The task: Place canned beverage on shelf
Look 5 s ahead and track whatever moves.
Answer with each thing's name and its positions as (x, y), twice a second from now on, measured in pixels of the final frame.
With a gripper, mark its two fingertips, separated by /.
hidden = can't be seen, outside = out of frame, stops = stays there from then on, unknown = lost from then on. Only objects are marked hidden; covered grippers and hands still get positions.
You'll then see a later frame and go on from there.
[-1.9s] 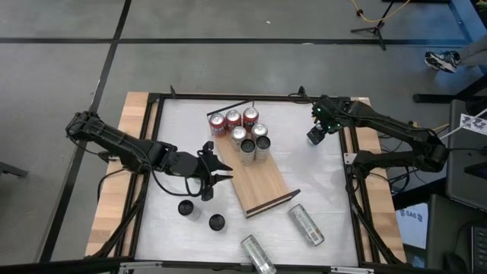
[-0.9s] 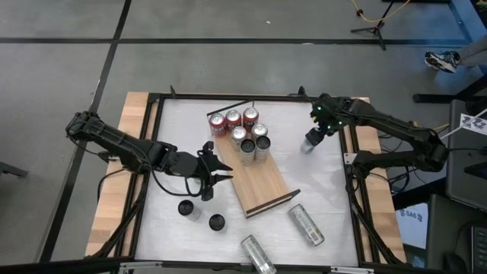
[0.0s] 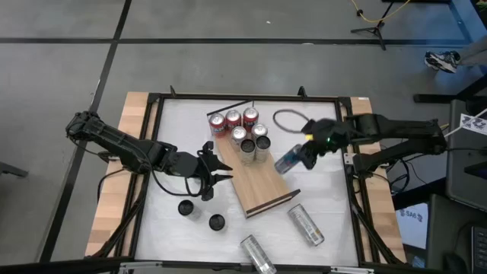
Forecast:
light blue can: (289, 160) (279, 177) (279, 181) hidden hidden hidden hidden hidden hidden hidden hidden
robot's right gripper: (294, 156)/(300, 149) (280, 177)/(286, 167) (279, 181)/(286, 171) (280, 184)/(287, 175) (280, 186)/(288, 177) (281, 186)/(288, 177) (281, 187)/(288, 177) (280, 190)/(287, 180) (280, 190)/(287, 180) (280, 191)/(288, 180) (279, 195)/(290, 179)

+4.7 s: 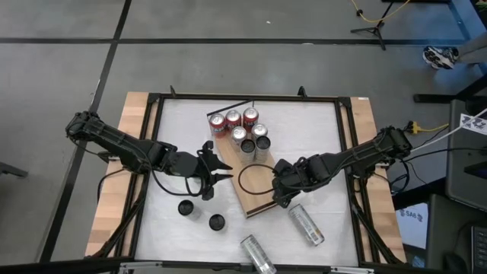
robot's right gripper: (279, 194)/(289, 180) (279, 195)/(290, 179) (280, 193)/(292, 178) (284, 186)/(296, 170) (301, 189)/(311, 170) (315, 209)/(325, 191) (309, 229)/(317, 211) (304, 234)/(311, 217) stops

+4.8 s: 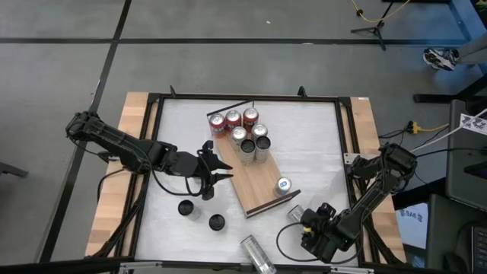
tall silver can with black lid: (306, 225) (305, 224) (305, 224) (303, 214) (288, 196) (285, 176) (294, 154) (303, 145) (297, 148) (295, 151) (296, 154)
robot's left gripper: (233, 169)/(233, 175) (233, 169)/(233, 175) (233, 169)/(233, 175) (233, 169)/(233, 175) (233, 169)/(233, 175) (233, 169)/(233, 175) (235, 169)/(235, 175) (240, 158)/(241, 164) (253, 138)/(254, 144) (265, 128)/(267, 139) (274, 122)/(277, 137)
robot's right gripper: (302, 234)/(311, 218) (304, 231)/(310, 221) (304, 233)/(310, 221) (303, 230)/(304, 215) (293, 213)/(289, 195) (283, 188)/(273, 171) (295, 165)/(289, 150) (302, 154)/(299, 139) (297, 156)/(294, 142) (296, 160)/(291, 147) (296, 162)/(291, 150)

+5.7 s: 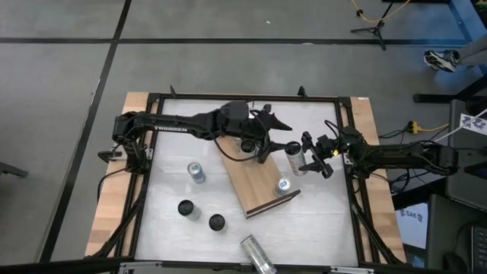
robot's left gripper: (291, 130)/(291, 146) (294, 138)/(292, 154) (295, 141)/(294, 156) (295, 144)/(294, 158) (295, 147)/(293, 161) stops

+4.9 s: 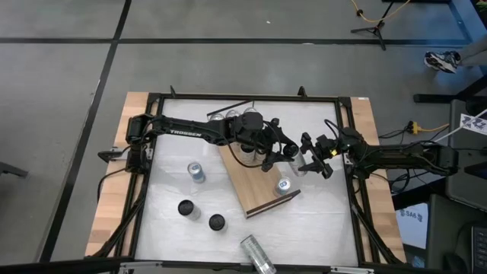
tall silver can with black lid: (295, 159) (294, 157) (295, 158) (295, 157) (295, 158) (295, 158) (296, 159) (295, 160) (292, 159) (288, 158) (278, 160)
robot's left gripper: (294, 149)/(292, 162) (294, 145)/(294, 160) (294, 148)/(293, 163) (293, 144)/(294, 159) (294, 146)/(294, 161) (294, 151)/(294, 163) (294, 151)/(294, 163) (294, 150)/(294, 162) (293, 148)/(294, 160) (286, 146)/(288, 159) (275, 147)/(278, 160)
robot's right gripper: (297, 164)/(291, 153) (297, 163)/(291, 152) (298, 165)/(291, 154) (298, 164)/(291, 153) (298, 164)/(291, 153) (299, 165)/(292, 154) (299, 166)/(292, 155) (300, 168)/(291, 154) (301, 170)/(290, 152) (300, 161)/(292, 142) (299, 159)/(291, 141)

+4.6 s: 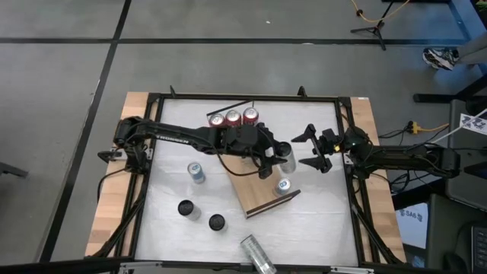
tall silver can with black lid: (285, 158) (276, 160) (268, 163) stops
robot's left gripper: (283, 146)/(286, 159) (273, 149)/(276, 161) (267, 152)/(271, 164) (267, 154)/(271, 166) (267, 154)/(272, 167) (267, 155)/(272, 169) (267, 154)/(272, 169) (267, 155)/(272, 169) (267, 155)/(272, 169) (268, 156)/(272, 170) (265, 151)/(271, 164)

